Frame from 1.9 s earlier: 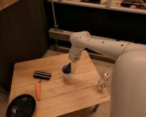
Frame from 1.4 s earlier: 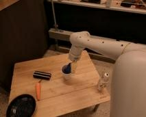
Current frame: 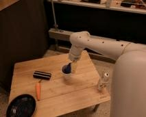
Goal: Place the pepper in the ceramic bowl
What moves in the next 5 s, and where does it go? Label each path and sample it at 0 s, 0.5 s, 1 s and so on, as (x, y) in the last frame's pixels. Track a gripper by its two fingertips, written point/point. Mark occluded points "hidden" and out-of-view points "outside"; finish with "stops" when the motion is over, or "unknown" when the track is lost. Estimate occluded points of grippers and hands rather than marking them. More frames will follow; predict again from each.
robot's right gripper: (71, 72)/(67, 59) (62, 72)/(55, 58) (57, 73)/(47, 60) (56, 74)/(46, 60) (53, 71)/(37, 60) (50, 69)/(31, 62) (48, 68)/(29, 62) (45, 65)/(24, 65) (44, 68)/(22, 70) (43, 74)/(22, 74) (42, 80)/(21, 81)

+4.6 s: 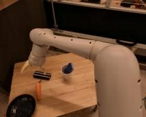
robot's right gripper: (43, 75)/(21, 75) (42, 81)/(21, 82) (42, 82)/(22, 85) (44, 84)/(24, 86) (44, 86)/(25, 88) (45, 87)/(25, 89) (45, 88)/(26, 89) (46, 89)/(27, 90) (46, 89)/(27, 90) stops

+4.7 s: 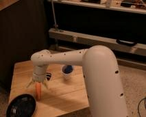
robot's right gripper: (45, 89)/(26, 89) (46, 89)/(28, 89) (46, 89)/(28, 89) (46, 89)/(28, 89) (46, 89)/(28, 90) (46, 89)/(28, 90) (46, 90)/(28, 91) (45, 90)/(27, 90) (45, 89)/(27, 90) (46, 90)/(29, 90) (46, 91)/(29, 91)

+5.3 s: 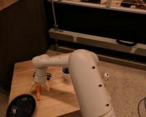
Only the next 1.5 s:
robot's right gripper: (46, 91)/(30, 92) (47, 92)/(30, 93) (43, 93)/(33, 93) (42, 93)/(35, 93)

